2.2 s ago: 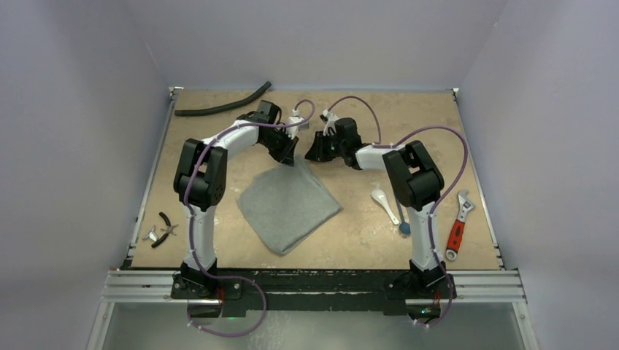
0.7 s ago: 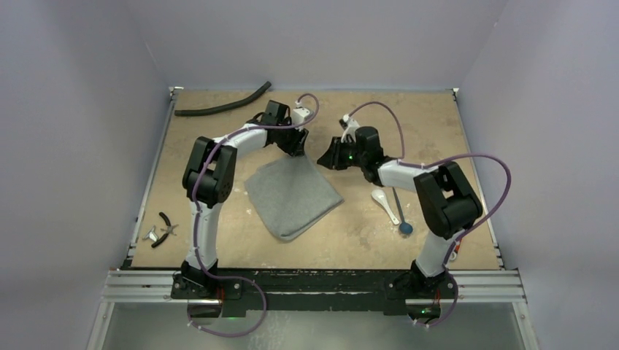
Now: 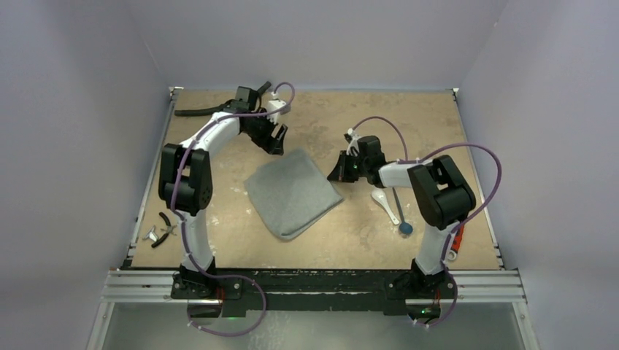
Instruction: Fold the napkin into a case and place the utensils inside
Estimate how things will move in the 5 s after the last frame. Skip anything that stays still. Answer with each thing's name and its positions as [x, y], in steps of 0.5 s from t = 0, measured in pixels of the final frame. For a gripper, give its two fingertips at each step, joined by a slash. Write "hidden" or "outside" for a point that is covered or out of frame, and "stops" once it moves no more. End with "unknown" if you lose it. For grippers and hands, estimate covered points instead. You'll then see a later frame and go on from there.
robot's left gripper: [272, 143]/[284, 153] [289, 201]/[291, 215] [286, 213]/[288, 230] [281, 215]/[285, 232] [282, 222]/[284, 238] [284, 226]/[286, 237] [283, 231]/[284, 242] [280, 229]/[281, 231] [286, 229]/[286, 231] [288, 228]/[287, 235] [300, 213]/[299, 226]
robot's right gripper: [328, 178]/[328, 178] [332, 169]/[334, 169] [328, 185]/[337, 184] [330, 189]/[339, 189] [334, 192]/[336, 192] [335, 192]/[335, 192] [335, 189]/[335, 189] [337, 190]/[337, 190] [339, 190]/[346, 189] [330, 190]/[330, 190] [335, 188]/[335, 188]

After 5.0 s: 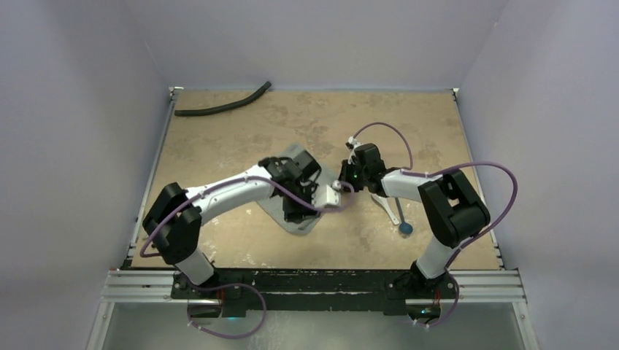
grey cloth napkin: [297, 189] [297, 183] [297, 177] stops
robot's left gripper: [300, 209]/[300, 222] [277, 167]/[281, 176] [258, 164]/[263, 172] [258, 139]/[266, 149] [256, 163]/[266, 174] [256, 175]/[263, 180] [253, 174]/[264, 182] [245, 125]/[260, 145] [263, 180]/[260, 207] [266, 176]/[261, 203] [265, 176]/[261, 198]
robot's right gripper: [335, 187]/[335, 187] [333, 164]/[333, 164] [327, 154]/[330, 154] [331, 150]/[339, 148] [333, 197]/[342, 197] [326, 202]/[333, 202] [324, 196]/[336, 194] [328, 144]/[353, 133] [339, 197]/[351, 172] [334, 208]/[340, 181] [330, 214]/[332, 187]

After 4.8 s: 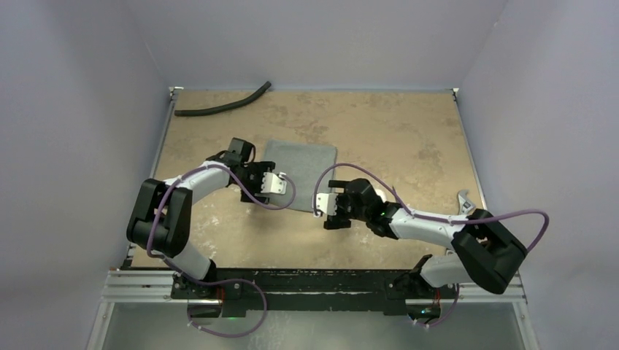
grey cloth napkin: [298, 176] [298, 175] [297, 173] [290, 172] [279, 180] [274, 188] [271, 197] [270, 204] stops
robot's left gripper: [265, 176]/[261, 198] [265, 176]/[262, 193] [263, 182]/[263, 185] [257, 182]/[257, 183] [244, 196]/[244, 197] [233, 199]/[233, 200] [235, 206]/[235, 208] [235, 194]/[234, 198] [255, 162]/[254, 179] [276, 170]/[277, 181] [276, 179]/[276, 185]
robot's right gripper: [331, 214]/[334, 187] [323, 207]/[324, 181] [319, 204]/[320, 182] [316, 202]/[318, 186] [300, 213]/[302, 190] [288, 206]/[289, 201] [290, 227]/[290, 227] [291, 232]/[291, 232] [296, 229]/[296, 229] [299, 226]/[299, 226] [303, 220]/[303, 220]

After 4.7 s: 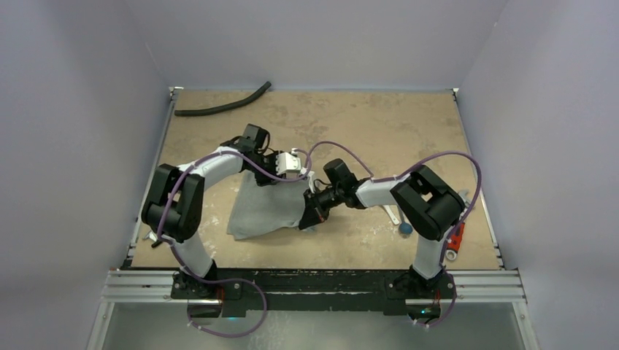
grey cloth napkin: [269, 205] [270, 202] [273, 201] [276, 199] [277, 199] [278, 199] stops
robot's left gripper: [276, 173]/[276, 183] [276, 179]/[275, 185] [275, 178]/[275, 186] [281, 157]/[281, 178] [275, 191]/[277, 217] [267, 191]/[269, 209] [260, 193]/[261, 203] [260, 189]/[260, 198] [255, 177]/[257, 195] [241, 166]/[244, 187] [243, 202]/[239, 223]
robot's right gripper: [299, 226]/[299, 226] [301, 215]/[301, 215] [303, 209]/[303, 209] stops

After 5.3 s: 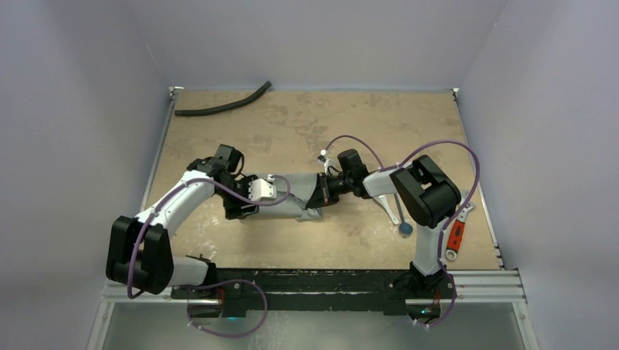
grey cloth napkin: [281, 197] [281, 197] [283, 196] [284, 195] [285, 194] [286, 194] [290, 195] [291, 198] [291, 199] [293, 199] [296, 198]
robot's left gripper: [245, 200]/[245, 218] [248, 202]/[249, 208] [248, 210]/[248, 211] [248, 194]/[249, 195] [247, 195]/[247, 196] [247, 191]/[248, 192] [256, 176]/[257, 177] [280, 154]/[281, 157] [284, 153]/[288, 162] [302, 207]/[304, 220] [294, 224]/[295, 231]
robot's right gripper: [307, 206]/[307, 206] [307, 206]/[307, 206] [307, 206]/[307, 206] [302, 199]/[315, 198] [304, 163]/[304, 163] [288, 181]/[288, 181] [299, 190]/[299, 190] [306, 176]/[306, 176] [309, 180]/[309, 180] [289, 178]/[290, 178] [297, 177]/[297, 177]

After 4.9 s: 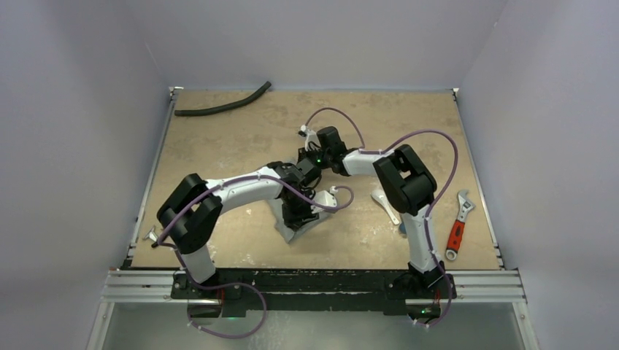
grey cloth napkin: [295, 198] [303, 195] [303, 194] [304, 193] [304, 193] [304, 194] [305, 195] [306, 196] [307, 199] [308, 201] [303, 207]
robot's left gripper: [297, 222]/[297, 230] [282, 212]/[281, 217] [285, 182]/[281, 194] [287, 176]/[288, 204] [284, 183]/[287, 210] [283, 195]/[283, 203] [286, 209]/[286, 210] [286, 209]/[286, 210] [284, 216]/[284, 217] [287, 217]/[287, 218] [283, 225]/[283, 227]
robot's right gripper: [292, 178]/[292, 178] [320, 186]/[320, 186] [328, 188]/[328, 188] [326, 183]/[326, 183] [326, 187]/[326, 187] [327, 191]/[327, 191] [329, 193]/[329, 193] [329, 193]/[329, 193] [330, 193]/[330, 193] [331, 192]/[331, 192] [325, 189]/[325, 189]

